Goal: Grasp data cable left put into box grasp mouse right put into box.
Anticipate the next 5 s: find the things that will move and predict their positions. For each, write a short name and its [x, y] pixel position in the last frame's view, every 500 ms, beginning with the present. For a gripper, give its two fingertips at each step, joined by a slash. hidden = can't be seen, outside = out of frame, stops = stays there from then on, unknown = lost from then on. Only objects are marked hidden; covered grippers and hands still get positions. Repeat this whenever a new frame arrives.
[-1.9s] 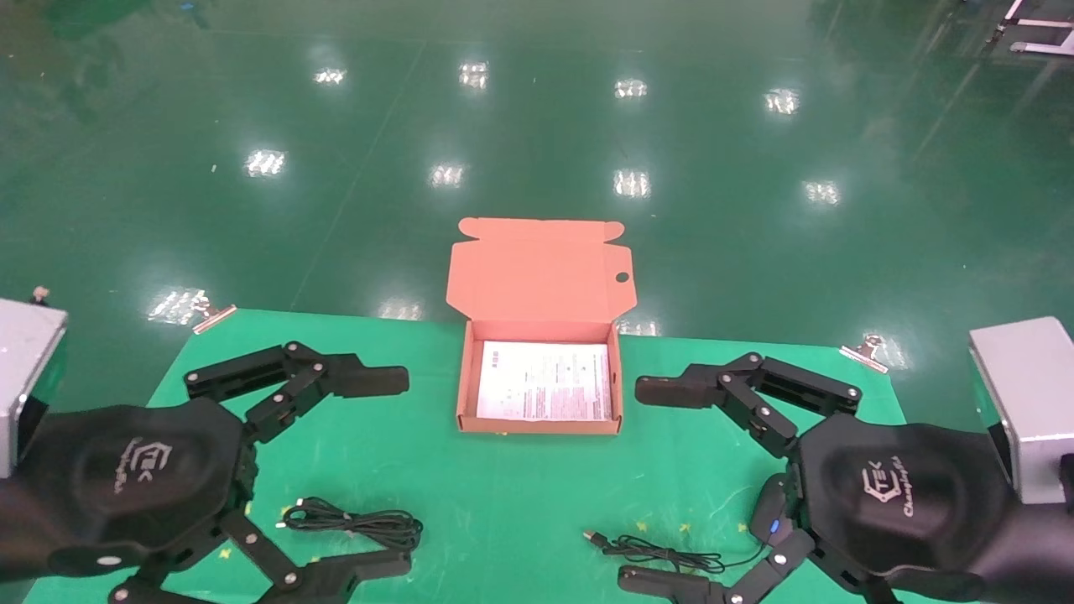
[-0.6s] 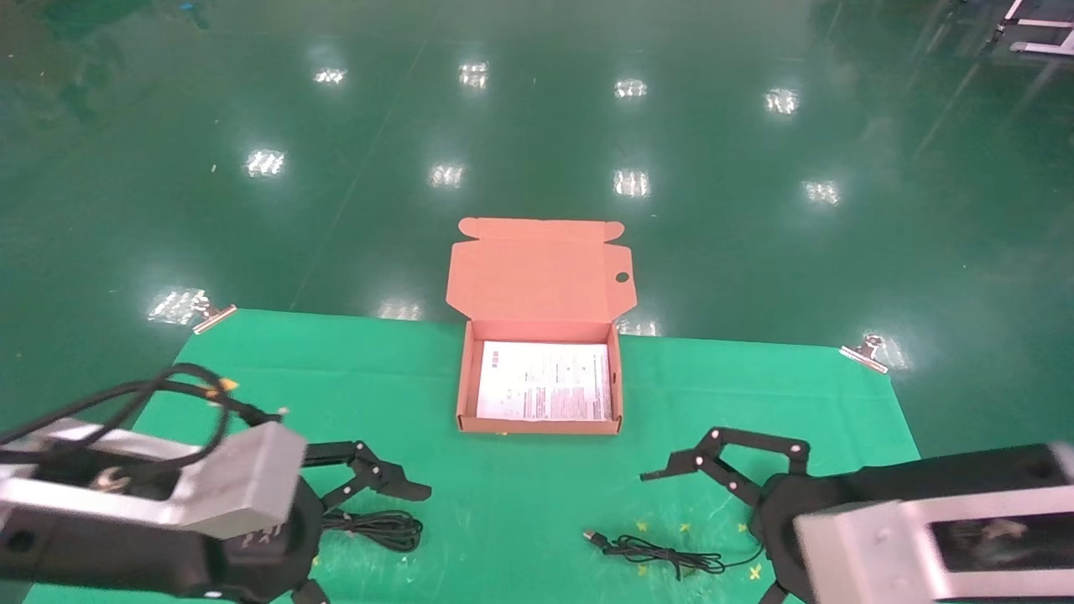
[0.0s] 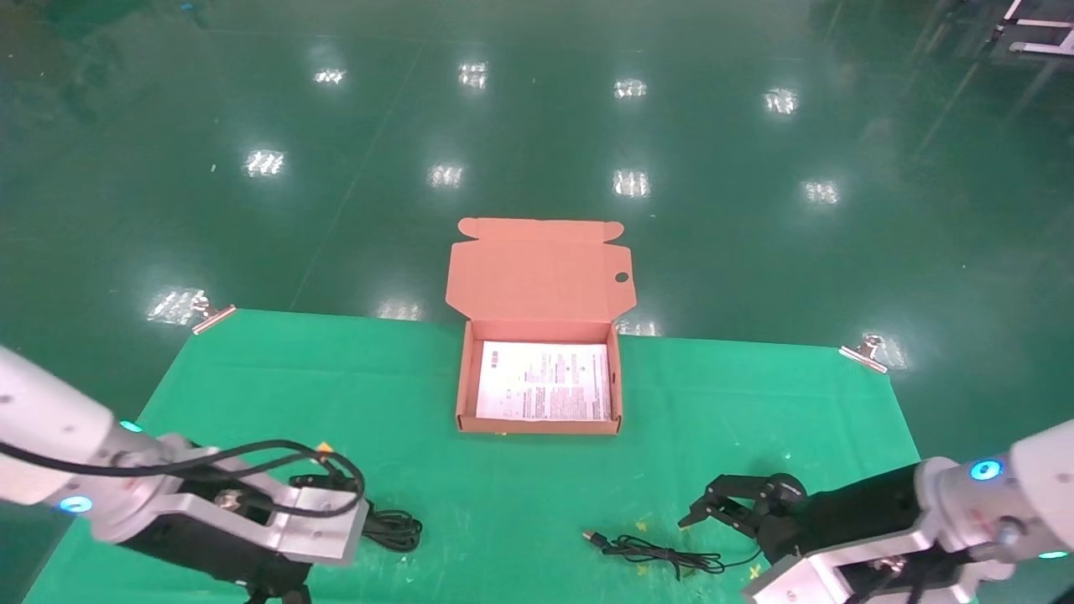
coiled black data cable: [352, 523] [352, 523] [352, 523] [352, 523] [353, 523] [355, 522] [356, 518] [353, 500] [346, 428] [373, 270] [406, 198]
black wired mouse: [777, 508] [777, 508] [777, 508] [777, 508] [777, 508] [777, 508] [777, 508] [774, 509] [735, 475] [607, 284] [555, 243]
robot's left gripper: outside/[385, 546] outside/[369, 526] [345, 585]/[358, 515] [346, 562]/[348, 498] [340, 554]/[340, 493] [343, 549]/[343, 498] [345, 539]/[345, 511] [345, 529]/[345, 518] [329, 453]/[329, 445] [344, 318]/[344, 310] [376, 231]/[375, 222]
robot's right gripper: outside/[693, 538] outside/[698, 536] [723, 598]/[689, 527] [705, 598]/[679, 529] [706, 597]/[682, 530] [701, 591]/[681, 536] [694, 579]/[683, 549] [689, 568]/[686, 560] [689, 475]/[688, 472] [648, 282]/[648, 278] [569, 158]/[569, 153]

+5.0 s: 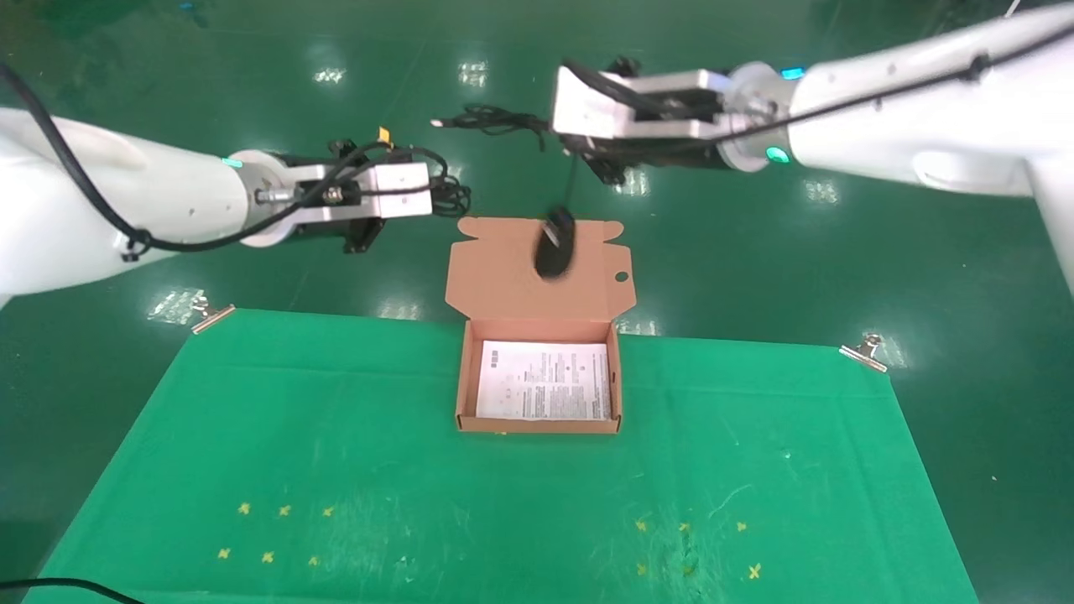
coiled black data cable: [406, 198] [386, 223] [350, 244] [329, 257] [329, 257] [336, 262] [396, 295] [484, 343] [527, 371] stops
black wired mouse: [555, 243] [589, 257] [573, 325] [537, 371] [519, 392] [512, 401] stops
robot's left gripper: [376, 231]/[375, 222] [371, 222]/[371, 212] [321, 263]/[320, 254] [304, 269]/[304, 261] [304, 270]/[303, 261] [314, 276]/[313, 268] [374, 308]/[374, 299] [456, 339]/[456, 331] [505, 370]/[506, 363] [512, 377]/[513, 367] [501, 342]/[501, 317]
robot's right gripper: [569, 158]/[569, 153] [548, 143]/[549, 138] [544, 226]/[544, 223] [516, 295]/[516, 291] [524, 344]/[525, 341] [537, 356]/[538, 351] [564, 344]/[568, 331] [639, 337]/[649, 304] [695, 350]/[713, 295] [710, 356]/[731, 295] [728, 321]/[749, 256]

